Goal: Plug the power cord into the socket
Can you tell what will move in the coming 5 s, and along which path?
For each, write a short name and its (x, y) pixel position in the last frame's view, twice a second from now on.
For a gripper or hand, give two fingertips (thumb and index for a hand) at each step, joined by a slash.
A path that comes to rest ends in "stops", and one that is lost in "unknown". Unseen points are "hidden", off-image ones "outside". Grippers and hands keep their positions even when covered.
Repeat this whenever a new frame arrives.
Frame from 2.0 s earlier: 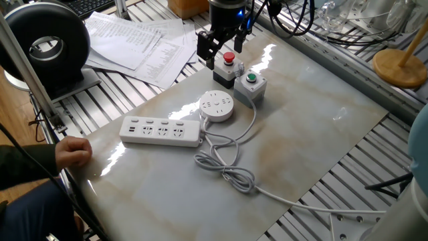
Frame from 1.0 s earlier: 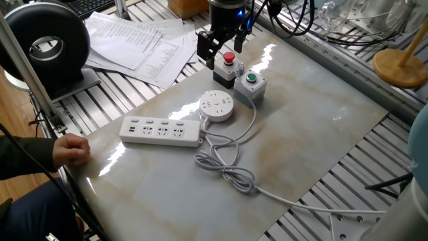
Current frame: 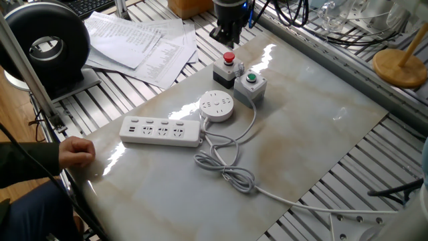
human hand: (92, 157)/(89, 152) (88, 152)/(86, 148) (88, 149)/(86, 146) (90, 149)/(88, 145) (89, 149)/(87, 145) (88, 149)/(86, 145) (85, 152)/(85, 146) stops
gripper: (232, 45)/(232, 45) (230, 41)/(230, 40) (228, 41)/(228, 40) (229, 41)/(230, 41) (230, 35)/(230, 35) (228, 40)/(231, 37) (235, 50)/(238, 44) (238, 49)/(238, 49) (231, 52)/(231, 49) (232, 61)/(239, 45) (231, 57)/(233, 53)

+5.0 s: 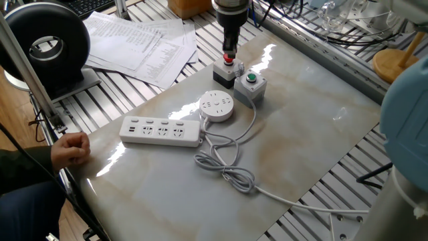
grey power cord plug: (239, 69) (239, 69) (239, 69) (239, 69) (239, 69) (238, 69) (238, 69) (238, 67) (235, 59) (219, 57) (203, 68)
gripper: (230, 59)/(232, 51) (234, 63)/(223, 53) (237, 61)/(221, 58) (240, 62)/(225, 61) (241, 64)/(226, 64) (242, 67)/(228, 67) (240, 69)/(231, 69) (237, 70)/(237, 70) (233, 59)/(233, 59) (217, 58)/(217, 58) (198, 72)/(198, 72)

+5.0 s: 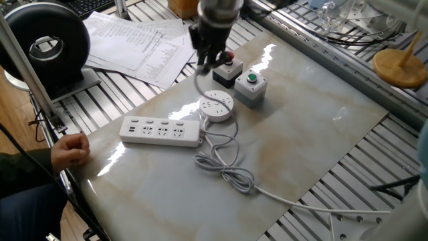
grey power cord plug: (203, 68) (198, 82) (211, 91) (209, 95) (204, 100) (205, 101) (205, 102) (207, 102) (207, 103) (206, 105) (210, 105)
gripper: (202, 69)/(202, 69) (195, 79)/(195, 79) (210, 89)/(210, 88) (207, 92)/(207, 92) (202, 96)/(202, 96) (202, 98)/(202, 98) (204, 99)/(204, 98) (205, 98)/(205, 98) (205, 99)/(205, 99) (206, 101)/(206, 101) (208, 109)/(208, 97)

